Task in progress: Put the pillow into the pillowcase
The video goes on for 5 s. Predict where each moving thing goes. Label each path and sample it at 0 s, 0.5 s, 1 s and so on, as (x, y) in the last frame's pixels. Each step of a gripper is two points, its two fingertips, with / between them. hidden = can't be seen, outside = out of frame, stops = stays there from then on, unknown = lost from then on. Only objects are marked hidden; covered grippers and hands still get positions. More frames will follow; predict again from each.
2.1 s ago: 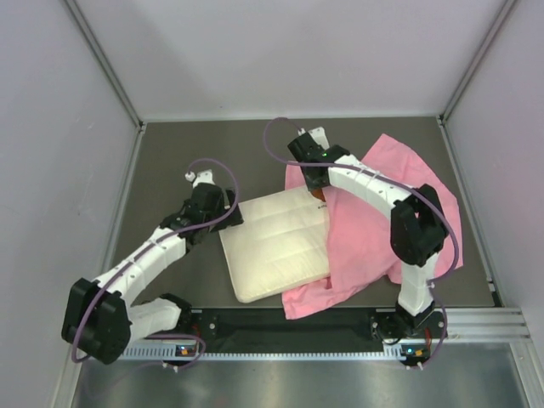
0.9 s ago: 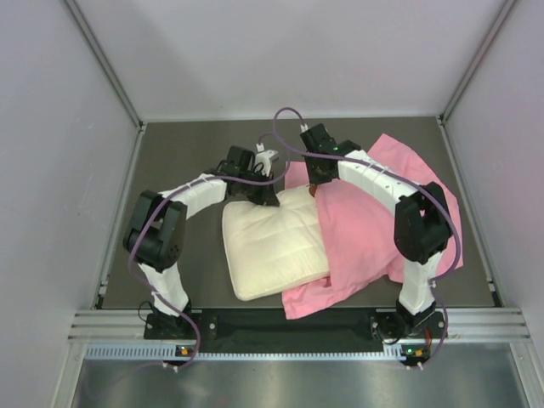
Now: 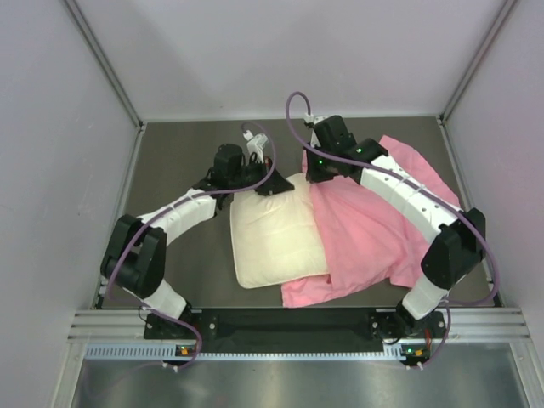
cream pillow: (304, 228) (292, 224) (289, 223) (287, 223) (284, 218) (286, 220) (285, 224) (284, 224) (285, 224) (293, 223) (310, 219)
pink pillowcase: (372, 221) (365, 220) (359, 219) (349, 219) (342, 211) (341, 208) (341, 207) (342, 207) (342, 207) (346, 205) (358, 204)
robot's left gripper: (293, 186)/(294, 186) (278, 183)/(278, 183) (274, 182)/(274, 182) (275, 188)/(275, 188) (274, 184)/(274, 184) (269, 183)/(269, 183) (239, 187)/(256, 182) (210, 216)/(237, 208) (233, 262)/(255, 255) (252, 256)/(254, 256) (265, 249)/(266, 249)
robot's right gripper: (307, 178)/(307, 178) (287, 184)/(287, 184) (278, 189)/(278, 189) (260, 186)/(260, 186) (246, 183)/(246, 183) (255, 186)/(265, 184) (293, 208)/(316, 199) (312, 254)/(335, 242) (320, 254)/(340, 244) (322, 254)/(323, 254) (301, 268)/(301, 268)

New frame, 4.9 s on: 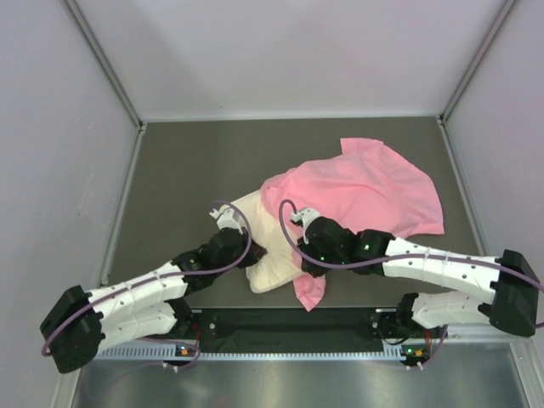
cream pillow: (309, 220) (318, 214) (338, 226) (348, 247) (348, 249) (354, 248) (366, 246) (372, 250) (374, 251) (373, 248) (362, 217)
pink pillowcase: (357, 202) (364, 217) (377, 236) (388, 253) (387, 255) (389, 256) (392, 256) (394, 259) (394, 261) (389, 259) (344, 227)
robot's left gripper: (264, 251)/(265, 250) (274, 209)/(275, 209) (300, 224)/(301, 223) (275, 219)/(298, 215) (232, 221)/(251, 210) (226, 228)/(244, 217) (249, 241)/(268, 233) (286, 239)/(307, 235) (321, 222)/(333, 219) (323, 202)/(323, 202) (293, 124)/(294, 124)
robot's right gripper: (302, 268)/(302, 268) (287, 249)/(287, 249) (282, 257)/(282, 257) (310, 265)/(326, 257) (288, 243)/(315, 232) (298, 236)/(302, 235) (330, 233)/(331, 233) (343, 244)/(343, 244) (348, 246)/(348, 245) (348, 242)/(348, 242) (344, 197)/(345, 197)

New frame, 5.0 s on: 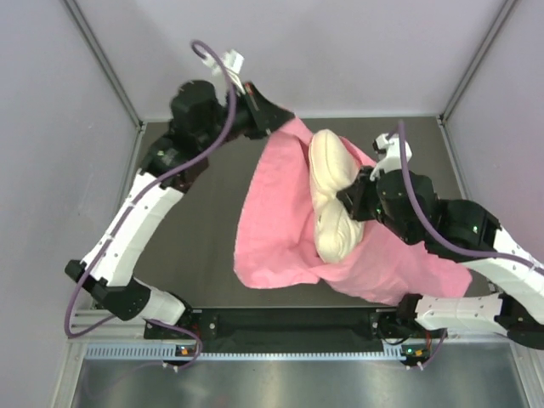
cream pillow: (360, 214) (347, 222) (363, 230) (369, 244) (371, 244) (376, 241) (378, 239) (378, 239) (378, 239) (379, 239) (382, 236)
pink pillowcase: (340, 224) (323, 219) (358, 221) (374, 246) (375, 247) (372, 245) (369, 243) (369, 243) (369, 243) (371, 241) (372, 236)
robot's left gripper: (290, 113)/(290, 113) (250, 100)/(250, 100) (237, 130)/(237, 130) (242, 188)/(242, 188) (240, 180)/(240, 180) (222, 178)/(222, 177) (229, 215)/(252, 209) (237, 271)/(260, 268) (263, 292)/(283, 292) (275, 282)/(275, 282) (261, 264)/(261, 264)
robot's right gripper: (342, 192)/(343, 192) (323, 185)/(323, 185) (342, 195)/(343, 195) (313, 228)/(340, 216) (282, 268)/(301, 251) (329, 249)/(330, 248) (329, 240)/(329, 240) (325, 236)/(327, 235) (326, 235)/(329, 234) (313, 249)/(326, 244) (306, 254)/(315, 250)

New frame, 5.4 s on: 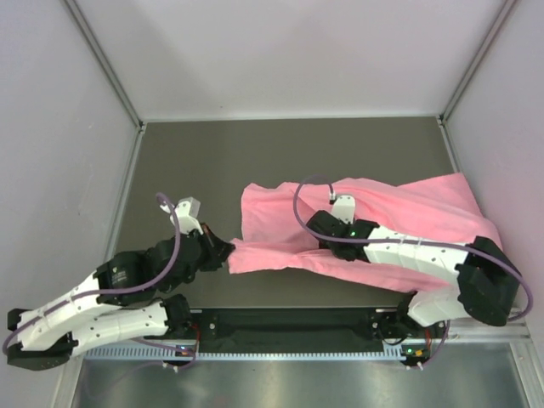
cream pillow: (385, 234) (387, 239) (387, 240) (387, 240) (387, 240) (385, 239) (371, 238) (337, 236) (319, 231) (313, 229) (313, 229)
pink pillowcase: (372, 233) (380, 242) (381, 245) (379, 246) (377, 250) (373, 250) (357, 247) (325, 238) (310, 236) (304, 235) (303, 235)
robot's left gripper: (231, 245)/(231, 245) (243, 261)/(243, 261) (245, 261)/(245, 261) (236, 258)/(236, 258) (223, 253)/(255, 253) (240, 235)/(267, 231) (273, 203)/(273, 203) (205, 175)/(205, 175) (174, 175)/(181, 169) (207, 203)/(234, 194) (237, 251)/(258, 246)
robot's right gripper: (328, 242)/(340, 243) (319, 234)/(344, 232) (313, 237)/(343, 230) (276, 216)/(306, 206) (337, 237)/(370, 233) (338, 234)/(340, 233) (322, 210)/(322, 210) (254, 212)/(278, 201) (358, 191)/(388, 197) (371, 225)/(398, 235) (381, 250)/(390, 255)

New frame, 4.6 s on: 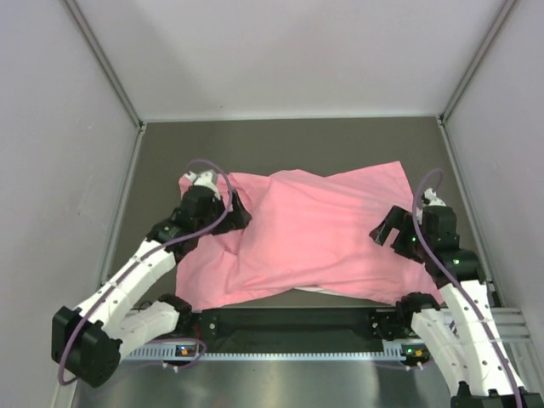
cream pillow: (313, 229) (313, 228) (294, 204) (286, 196) (285, 196) (285, 196) (285, 194) (282, 194) (275, 195) (280, 179) (280, 163)
pink pillowcase: (304, 235) (302, 234) (289, 209) (283, 199) (282, 198) (281, 196) (280, 194) (277, 192) (263, 193) (260, 180) (252, 170)
robot's left gripper: (222, 223)/(249, 217) (252, 250)/(260, 249) (239, 205)/(239, 205) (211, 191)/(237, 183) (206, 251)/(230, 238) (195, 253)/(216, 235) (200, 224)/(200, 224) (166, 199)/(166, 199) (125, 156)/(125, 156) (182, 132)/(182, 132) (170, 97)/(179, 90)
robot's right gripper: (372, 233)/(398, 245) (378, 252)/(378, 252) (365, 213)/(366, 213) (346, 183)/(375, 187) (322, 256)/(353, 247) (342, 257)/(374, 257) (349, 247)/(349, 247) (353, 230)/(354, 230) (363, 166)/(364, 166) (361, 123)/(362, 123) (353, 77)/(370, 89)

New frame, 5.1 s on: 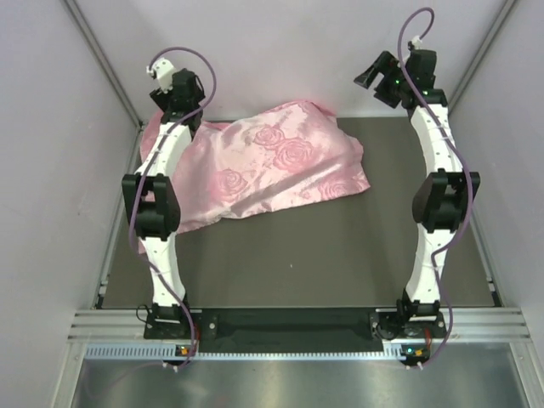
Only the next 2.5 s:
cream pillow: (280, 159) (280, 165) (279, 172) stops
pink pillowcase: (250, 167) (255, 169) (263, 172) stops
robot's left gripper: (168, 106)/(187, 91) (167, 137)/(188, 118) (173, 178)/(194, 159) (171, 183)/(196, 166) (163, 208)/(191, 200) (164, 212)/(193, 205)
robot's right gripper: (354, 82)/(372, 95) (342, 148)/(360, 159) (353, 192)/(353, 192) (362, 185)/(385, 195) (393, 202)/(423, 204) (398, 211)/(427, 216)

